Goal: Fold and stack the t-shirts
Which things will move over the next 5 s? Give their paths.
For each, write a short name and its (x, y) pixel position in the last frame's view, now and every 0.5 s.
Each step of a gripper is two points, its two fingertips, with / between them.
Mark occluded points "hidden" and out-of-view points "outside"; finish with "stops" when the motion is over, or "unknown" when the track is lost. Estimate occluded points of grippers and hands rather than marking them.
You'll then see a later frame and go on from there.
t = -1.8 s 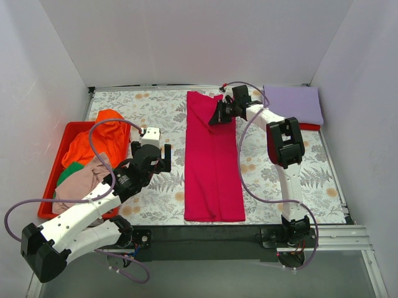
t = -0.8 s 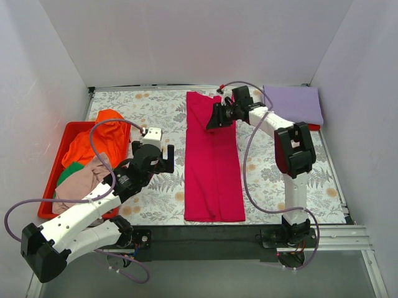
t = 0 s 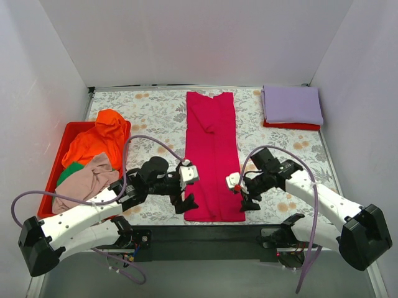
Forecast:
magenta t-shirt: (213, 159) (213, 159) (213, 159) (213, 159) (213, 158) (213, 154) (213, 143) (213, 135) (212, 131) stops
robot's left gripper: (194, 184)/(199, 207) (194, 209)/(193, 232) (196, 204)/(195, 225) (196, 202)/(196, 219) (195, 209)/(195, 213) (197, 208)/(197, 209) (199, 168)/(200, 170) (200, 139)/(201, 140) (196, 131)/(197, 133) (186, 109)/(199, 119) (183, 122)/(194, 136)
robot's right gripper: (239, 210)/(233, 193) (236, 223)/(229, 209) (236, 222)/(229, 207) (235, 220)/(230, 209) (232, 215)/(231, 213) (232, 202)/(232, 202) (236, 167)/(236, 167) (234, 136)/(234, 136) (230, 128)/(230, 128) (229, 120)/(235, 111) (230, 144)/(231, 132)

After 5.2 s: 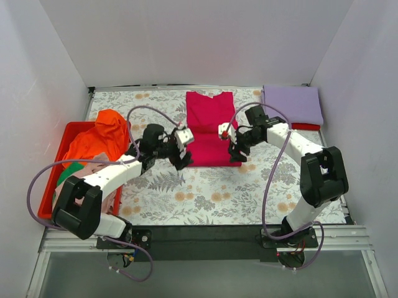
magenta t-shirt: (212, 130) (212, 130) (212, 130) (213, 133) (213, 142) (210, 150) (208, 157) (209, 156) (210, 154) (210, 152) (208, 149)
robot's left gripper: (187, 146)/(194, 161) (193, 164)/(196, 181) (196, 153)/(199, 169) (195, 162)/(196, 163) (200, 192)/(200, 194) (198, 201)/(198, 203) (199, 183)/(199, 185) (193, 170)/(194, 172) (190, 152)/(190, 154) (183, 140)/(184, 141) (178, 133)/(181, 135)
robot's right gripper: (229, 161)/(229, 149) (233, 170)/(232, 156) (232, 168)/(233, 156) (232, 162)/(232, 162) (240, 194)/(240, 194) (242, 194)/(242, 194) (238, 162)/(238, 162) (236, 152)/(236, 152) (232, 136)/(232, 136) (224, 127)/(224, 127) (218, 123)/(218, 123)

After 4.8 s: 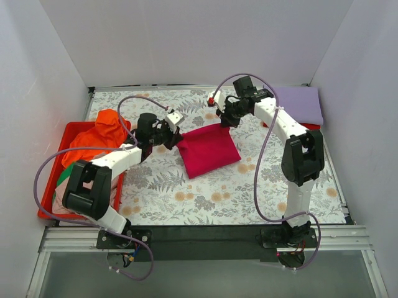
magenta t-shirt: (208, 150) (207, 147) (206, 147) (206, 147) (206, 149) (221, 134) (247, 112) (268, 100) (280, 99) (289, 101) (291, 101)
robot's left gripper: (182, 137)/(183, 138) (172, 124)/(182, 127) (173, 118)/(182, 118) (184, 150)/(188, 148) (184, 151)/(188, 149) (166, 136)/(177, 133) (149, 152)/(161, 152) (150, 153)/(162, 153) stops
robot's right gripper: (222, 126)/(222, 126) (220, 124)/(223, 118) (228, 124)/(238, 116) (221, 139)/(230, 137) (211, 145)/(213, 145) (229, 127)/(230, 127) (258, 95)/(259, 94) (279, 83)/(279, 83) (290, 88)/(291, 87) (303, 90)/(317, 78) (281, 101)/(296, 87)

